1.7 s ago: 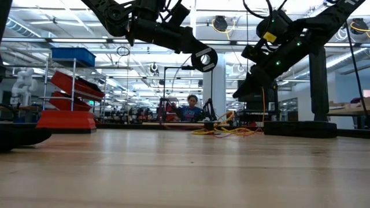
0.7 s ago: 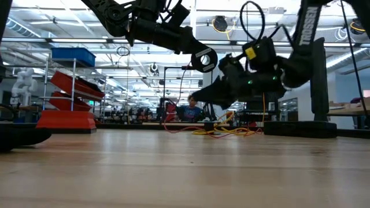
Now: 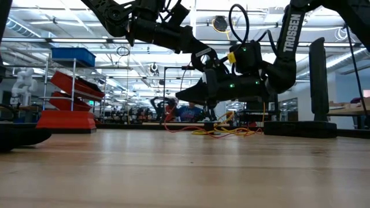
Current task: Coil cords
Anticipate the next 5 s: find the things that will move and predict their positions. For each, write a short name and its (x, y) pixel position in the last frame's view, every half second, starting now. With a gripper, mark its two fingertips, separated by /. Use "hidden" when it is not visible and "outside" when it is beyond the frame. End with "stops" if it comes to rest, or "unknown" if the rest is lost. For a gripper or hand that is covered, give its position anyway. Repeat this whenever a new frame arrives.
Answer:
black wire spool: (204, 60) (204, 60) (201, 63) (190, 77) (185, 82) (196, 73) (200, 59) (199, 48) (197, 39) (193, 35) (177, 48)
thin red wire: (196, 120) (199, 120) (207, 121) (213, 121) (211, 118) (205, 118) (205, 115) (206, 112) (207, 110) (209, 108) (211, 108)
robot's left gripper: (210, 49)/(210, 49) (210, 48)/(210, 48) (208, 53)/(208, 53) (197, 69)/(197, 69) (192, 77)/(192, 77) (201, 65)/(201, 65) (204, 50)/(204, 50) (205, 41)/(205, 41) (202, 25)/(202, 25) (194, 16)/(194, 16) (180, 33)/(180, 33)
robot's right gripper: (178, 95)/(178, 96) (179, 97)/(179, 97) (194, 103)/(194, 103) (205, 98)/(205, 98) (199, 74)/(199, 74) (189, 66)/(189, 66) (192, 62)/(192, 62) (193, 65)/(193, 65) (195, 69)/(195, 69) (197, 74)/(197, 74) (197, 78)/(197, 78)

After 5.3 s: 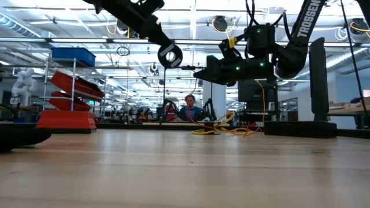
black wire spool: (170, 56) (180, 77) (191, 67) (198, 57) (200, 48) (202, 40) (202, 31) (201, 32) (202, 36) (188, 65) (182, 77)
thin red wire: (211, 109) (210, 113) (210, 112) (211, 110) (212, 108) (216, 105) (218, 102) (218, 102) (219, 104) (219, 112) (219, 113)
robot's left gripper: (174, 47)/(174, 47) (183, 68)/(183, 68) (195, 62)/(195, 62) (197, 46)/(197, 46) (200, 39)/(200, 39) (202, 30)/(202, 30) (196, 26)/(196, 26) (201, 24)/(201, 24) (201, 28)/(201, 28) (192, 55)/(192, 55) (182, 70)/(182, 70)
robot's right gripper: (196, 77)/(196, 77) (194, 67)/(194, 67) (191, 62)/(191, 62) (192, 57)/(192, 57) (192, 57)/(192, 57) (192, 68)/(192, 68) (196, 80)/(196, 80) (199, 80)/(199, 80) (200, 88)/(200, 88) (203, 91)/(203, 91) (206, 96)/(206, 96)

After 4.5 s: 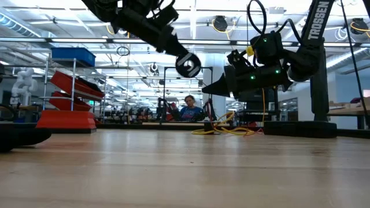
black wire spool: (188, 65) (182, 77) (176, 88) (193, 80) (197, 64) (197, 63) (198, 61) (191, 71) (179, 86) (180, 85) (183, 78)
thin red wire: (219, 112) (219, 113) (219, 114) (222, 114) (223, 112) (226, 111) (230, 110) (232, 110) (232, 111) (232, 104) (233, 99)
robot's left gripper: (192, 55)/(192, 55) (182, 70)/(182, 70) (181, 77)/(181, 77) (194, 71)/(194, 71) (197, 54)/(197, 54) (200, 47)/(200, 47) (199, 51)/(199, 51) (194, 58)/(194, 58) (183, 78)/(183, 78) (179, 79)/(179, 79) (191, 68)/(191, 68)
robot's right gripper: (203, 91)/(203, 91) (206, 96)/(206, 96) (201, 80)/(201, 80) (188, 63)/(188, 63) (190, 63)/(190, 63) (191, 75)/(191, 75) (197, 87)/(197, 87) (199, 95)/(199, 95) (199, 98)/(199, 98) (200, 78)/(200, 78) (190, 50)/(190, 50)

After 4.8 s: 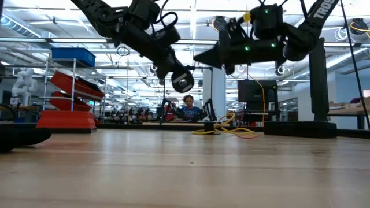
black wire spool: (183, 81) (185, 75) (186, 69) (187, 65) (183, 70) (178, 75) stops
thin red wire: (232, 99) (234, 100) (236, 102) (237, 103) (237, 99) (237, 95) (229, 104) (220, 112) (219, 117) stops
robot's left gripper: (186, 72)/(186, 72) (192, 54)/(192, 54) (193, 48)/(193, 48) (190, 55)/(190, 55) (185, 60)/(185, 60) (184, 65)/(184, 65) stops
robot's right gripper: (195, 60)/(195, 60) (191, 53)/(191, 53) (190, 60)/(190, 60) (194, 83)/(194, 83) (207, 82)/(207, 82) (218, 79)/(218, 79) (219, 79)/(220, 78) (221, 82)/(222, 81) (212, 90)/(213, 88) (206, 111)/(208, 109) (203, 111)/(205, 109)

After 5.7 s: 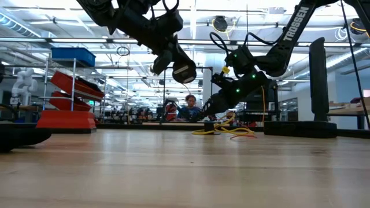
black wire spool: (184, 72) (187, 69) (182, 75) (170, 83) (182, 84) (190, 70) (195, 65) (192, 61) (189, 57) (189, 52) (188, 52)
thin red wire: (219, 116) (219, 116) (220, 115) (221, 105) (217, 107) (217, 116) (217, 116) (219, 111) (220, 106) (220, 103) (218, 96)
robot's left gripper: (190, 61)/(190, 61) (192, 58)/(192, 58) (188, 63)/(188, 63) (177, 74)/(177, 74) (186, 75)/(186, 75) (192, 62)/(192, 62) (195, 55)/(195, 55) (189, 43)/(189, 43) (187, 48)/(187, 48) (187, 42)/(187, 42) (187, 41)/(187, 41)
robot's right gripper: (206, 114)/(207, 113) (207, 115)/(207, 115) (210, 112)/(210, 112) (208, 85)/(208, 85) (194, 68)/(194, 68) (183, 78)/(183, 78) (187, 85)/(187, 85) (197, 81)/(197, 81) (205, 79)/(205, 79) (207, 82)/(208, 82) (211, 87)/(211, 86)

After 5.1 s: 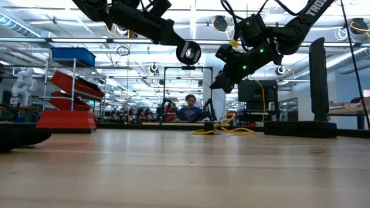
black wire spool: (188, 53) (185, 61) (185, 60) (186, 59) (186, 58) (187, 58) (184, 63) (175, 77) (179, 81) (190, 74) (195, 65)
thin red wire: (217, 94) (216, 104) (205, 113) (198, 118) (198, 118) (198, 118) (200, 120) (203, 121) (203, 119) (204, 117) (204, 116)
robot's left gripper: (187, 43)/(187, 43) (184, 52)/(184, 52) (184, 52)/(184, 52) (185, 50)/(185, 50) (185, 49)/(185, 49) (186, 48)/(186, 48) (185, 53)/(185, 53) (174, 68)/(174, 68) (177, 73)/(177, 73) (190, 67)/(190, 67) (195, 52)/(195, 52)
robot's right gripper: (212, 87)/(212, 87) (206, 84)/(206, 83) (199, 79)/(200, 80) (191, 86)/(191, 88) (180, 100)/(181, 103) (179, 100)/(179, 101) (186, 104)/(186, 104) (193, 103)/(193, 103) (186, 73)/(186, 73) (185, 69)/(185, 69) (186, 65)/(186, 65)

